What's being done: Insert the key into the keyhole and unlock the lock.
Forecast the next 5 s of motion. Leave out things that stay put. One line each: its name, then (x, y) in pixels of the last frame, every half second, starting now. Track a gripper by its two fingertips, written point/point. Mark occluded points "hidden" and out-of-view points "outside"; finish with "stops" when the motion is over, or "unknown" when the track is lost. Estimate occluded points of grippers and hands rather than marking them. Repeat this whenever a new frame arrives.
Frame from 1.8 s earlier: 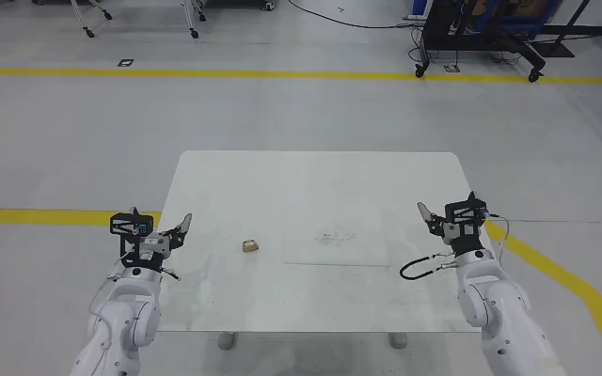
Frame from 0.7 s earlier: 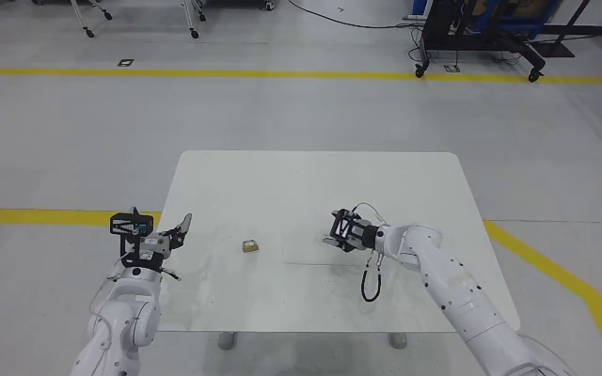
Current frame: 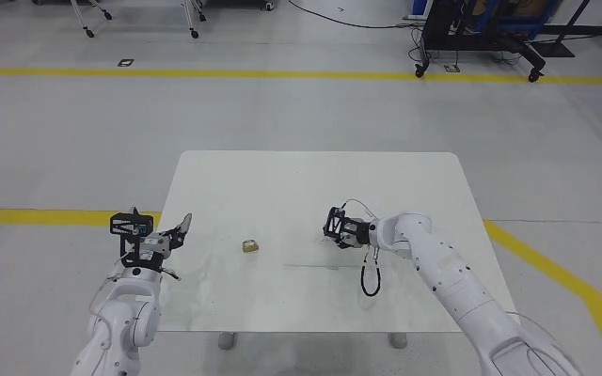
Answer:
small silver key: hidden hidden hidden (326, 221) (324, 213) (317, 217) (300, 212) (303, 220) stops
robot's left gripper: (135, 210)/(196, 216) (135, 210)/(196, 216) (135, 210)/(196, 216) (135, 210)/(196, 216) (240, 201)/(257, 204) (276, 211)/(274, 208) (277, 211)/(267, 206) (287, 222)/(280, 219) (296, 224)/(298, 224) stops
robot's right gripper: (324, 232)/(324, 231) (324, 234)/(324, 233) (327, 223)/(327, 223) (329, 220)/(329, 220) (332, 206)/(332, 206) (324, 212)/(324, 212) (308, 206)/(308, 206) (310, 213)/(309, 213) (310, 213)/(310, 213) (310, 213)/(310, 213) (306, 217)/(306, 217)

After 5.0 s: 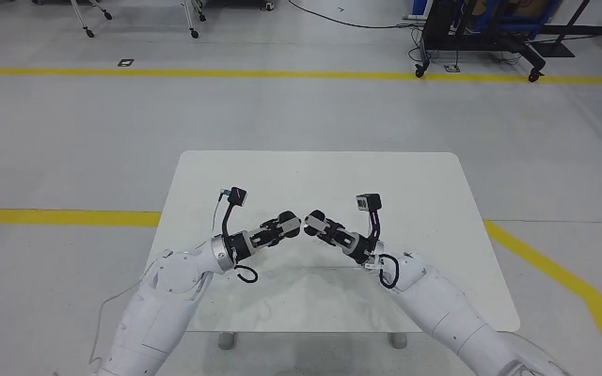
small silver key: (301, 222) (302, 224) (302, 225) (302, 224) (310, 243) (313, 247) (313, 247) (312, 247) (321, 236) stops
robot's left gripper: (300, 221)/(301, 221) (300, 223)/(300, 223) (300, 224)/(300, 224) (299, 223)/(299, 223) (308, 241)/(308, 241) (311, 247)/(311, 247) (311, 247)/(311, 247) (310, 247)/(310, 247) (298, 236)/(310, 249) (290, 225)/(311, 254) (247, 212)/(272, 249)
robot's right gripper: (306, 217)/(306, 217) (307, 218)/(307, 218) (313, 219)/(308, 217) (322, 224)/(311, 218) (330, 252)/(330, 236) (320, 255)/(319, 249) (316, 249)/(315, 246) (314, 246)/(314, 246) (324, 234)/(324, 234) stops

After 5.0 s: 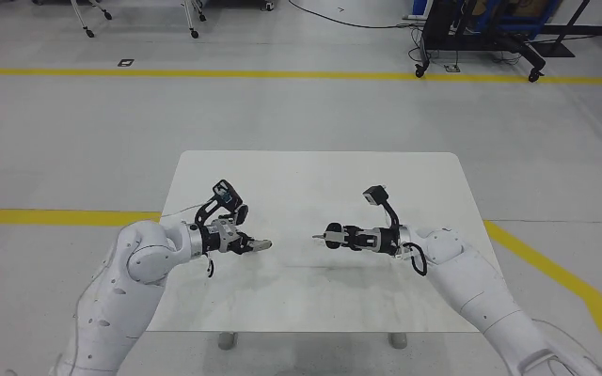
small silver key: (321, 236) (321, 236) (321, 236) (321, 236) (321, 236) (321, 236) (320, 235) (316, 228) (312, 207) (297, 192) (287, 197)
brass padlock: (250, 246) (250, 246) (250, 246) (252, 246) (261, 238) (267, 227) (272, 217) (277, 211) (282, 212) (288, 219) (274, 219)
robot's left gripper: (247, 212)/(272, 249) (230, 216)/(258, 254) (241, 227)/(260, 256) (253, 244)/(253, 245) (262, 237)/(263, 238) (268, 220)/(268, 220) (270, 209)/(270, 209) (274, 203)/(274, 203) (278, 208)/(278, 208) (286, 216)/(286, 216) (282, 209)/(282, 208)
robot's right gripper: (324, 234)/(324, 234) (324, 234)/(324, 234) (324, 234)/(324, 234) (324, 234)/(324, 234) (324, 234)/(324, 234) (324, 234)/(324, 234) (324, 234)/(323, 234) (324, 234)/(324, 234) (315, 205)/(315, 205) (300, 187)/(300, 187) (289, 196)/(289, 196)

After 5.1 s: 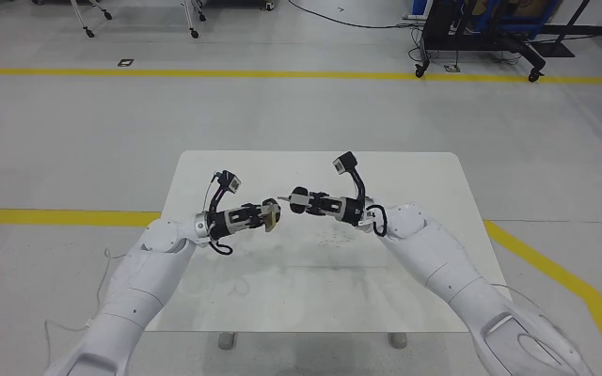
small silver key: (286, 198) (296, 193) (306, 188) (314, 183) (315, 179) (313, 186) (310, 199) (309, 206) (309, 208) (306, 212) (303, 216)
brass padlock: (271, 219) (275, 212) (279, 204) (282, 198) (282, 198) (282, 198) (282, 198) (281, 200) (280, 203) (287, 205) (294, 207)
robot's left gripper: (281, 208)/(281, 208) (279, 206)/(279, 206) (285, 194)/(285, 193) (288, 191)/(288, 191) (288, 191)/(288, 191) (288, 191)/(288, 191) (288, 191)/(288, 191) (288, 191)/(288, 191) (289, 199)/(289, 198) (297, 201)/(297, 200) (298, 202)/(298, 201)
robot's right gripper: (289, 197)/(289, 197) (299, 185)/(299, 185) (314, 177)/(314, 178) (317, 183)/(317, 184) (318, 177)/(318, 177) (312, 184)/(312, 184) (311, 203)/(311, 203) (306, 210)/(306, 210) (311, 207)/(311, 207) (316, 211)/(316, 211) (313, 214)/(313, 213)

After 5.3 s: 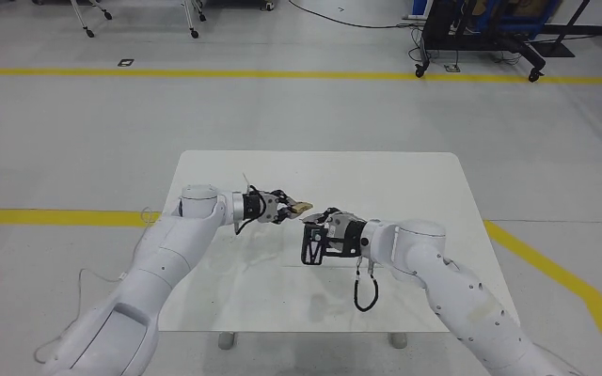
small silver key: (301, 219) (301, 218) (300, 217) (300, 216) (300, 215) (300, 214) hidden hidden hidden (304, 197) (304, 207)
brass padlock: (298, 208) (299, 210) (299, 212) (299, 212) (299, 212) (298, 211) (296, 210) (296, 205) (297, 199) (298, 193) (299, 201)
robot's left gripper: (304, 206)/(304, 205) (304, 207)/(304, 207) (305, 210)/(305, 210) (305, 211)/(305, 210) (306, 210)/(306, 209) (306, 210)/(307, 210) (306, 210)/(306, 209) (303, 202)/(303, 202) (301, 199)/(301, 199) (303, 188)/(303, 188) (303, 196)/(303, 196)
robot's right gripper: (306, 221)/(306, 221) (309, 218)/(309, 218) (310, 216)/(310, 216) (310, 215)/(310, 215) (313, 214)/(313, 214) (310, 215)/(310, 214) (305, 214)/(305, 211) (303, 238)/(310, 183) (293, 236)/(310, 187) (303, 228)/(303, 227) (306, 218)/(306, 218)

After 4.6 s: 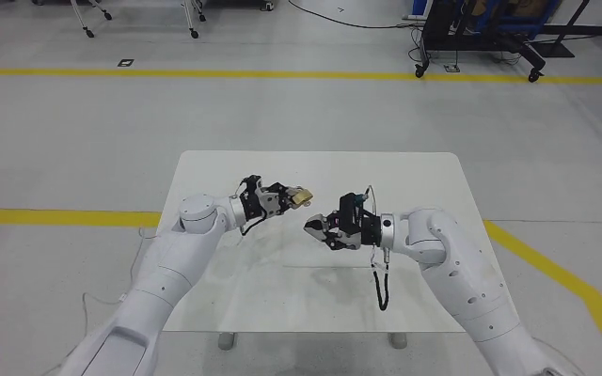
small silver key: (305, 202) (304, 208) (301, 208) (298, 199) (298, 195) (299, 195) (300, 193) (300, 193) (301, 204) (303, 214) (314, 224)
brass padlock: (300, 196) (298, 202) (296, 202) (293, 193) (293, 189) (294, 190) (294, 189) (293, 188) (296, 196) (301, 205) (310, 217)
robot's left gripper: (304, 192)/(304, 191) (304, 197)/(304, 197) (304, 199)/(304, 199) (297, 186)/(297, 186) (297, 182)/(297, 182) (298, 183)/(297, 182) (298, 183)/(298, 183) (294, 178)/(294, 177) (289, 172)/(289, 172) (306, 195)/(306, 194) (309, 213)/(314, 209)
robot's right gripper: (304, 228)/(304, 228) (305, 218)/(305, 218) (305, 212)/(305, 211) (303, 209)/(304, 209) (298, 208)/(307, 188) (298, 199)/(303, 191) (301, 193)/(302, 193) (301, 192)/(301, 191) (301, 202)/(321, 177) (351, 205)/(390, 167) (350, 205)/(390, 168)

